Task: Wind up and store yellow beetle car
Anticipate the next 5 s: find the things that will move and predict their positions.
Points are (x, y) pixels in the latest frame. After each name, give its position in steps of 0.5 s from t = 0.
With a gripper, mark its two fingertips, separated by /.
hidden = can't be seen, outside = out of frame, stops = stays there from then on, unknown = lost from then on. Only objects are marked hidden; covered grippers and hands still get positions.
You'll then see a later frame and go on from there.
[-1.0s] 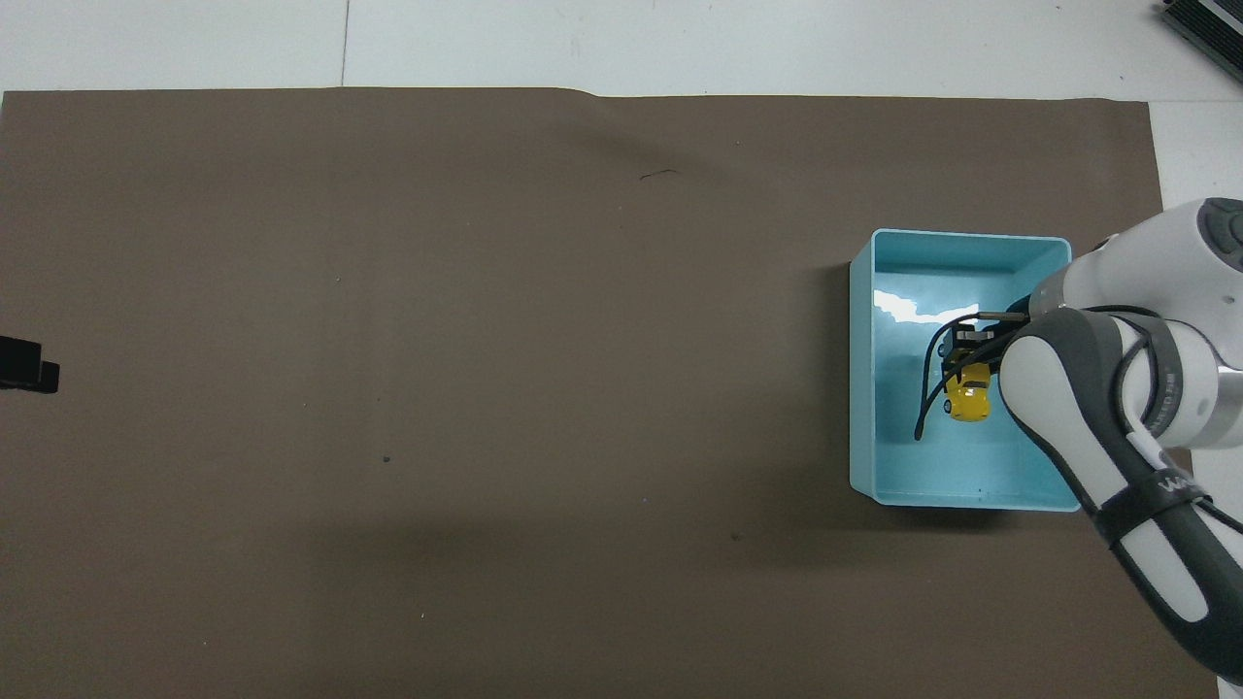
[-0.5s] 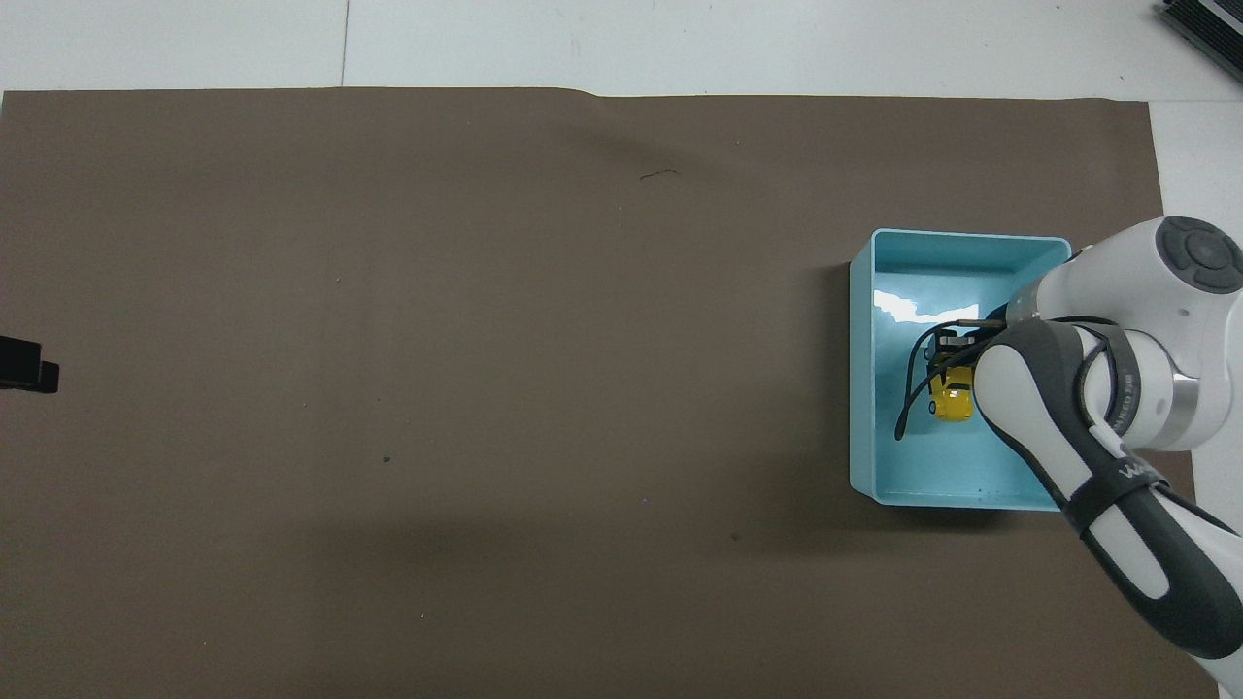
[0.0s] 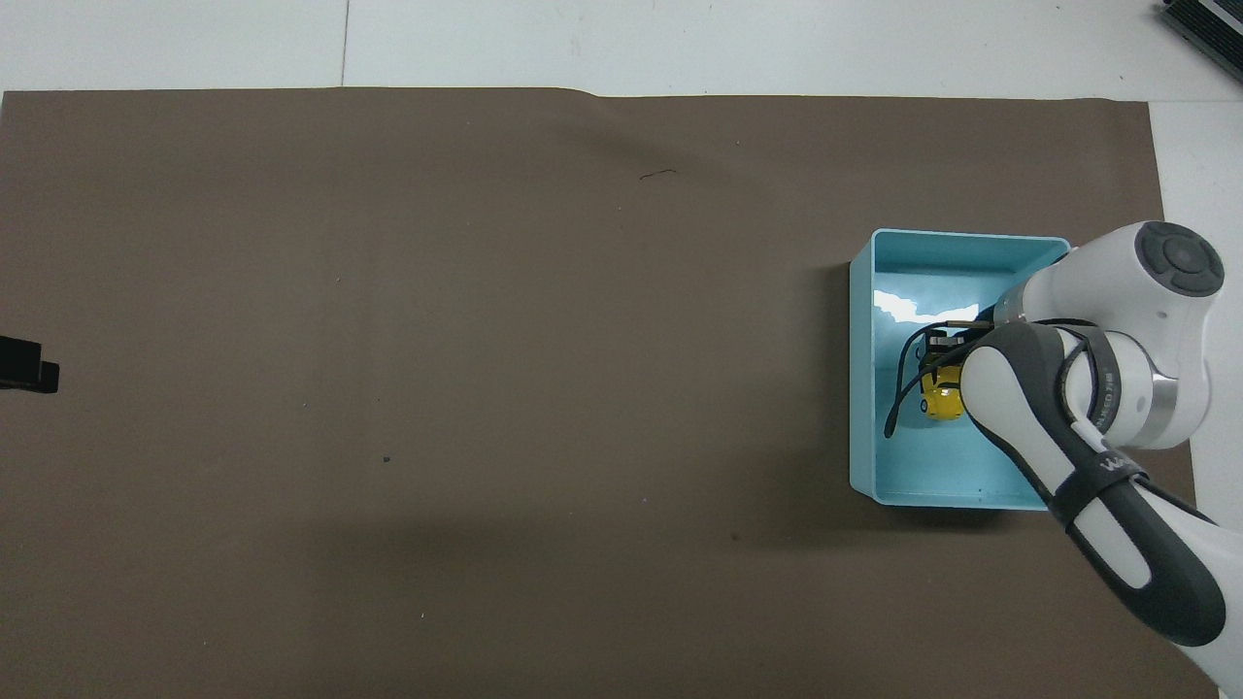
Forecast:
right gripper: (921, 363)/(963, 363) (910, 363)/(968, 363) (908, 359)/(974, 359) (916, 345)/(980, 345) (931, 326)/(991, 326) (954, 311)/(1005, 311) (985, 304)/(1025, 304) (1015, 304)/(1044, 304) (1046, 307)/(1064, 307) (1082, 309)/(1093, 309) (1082, 310)/(1093, 310)

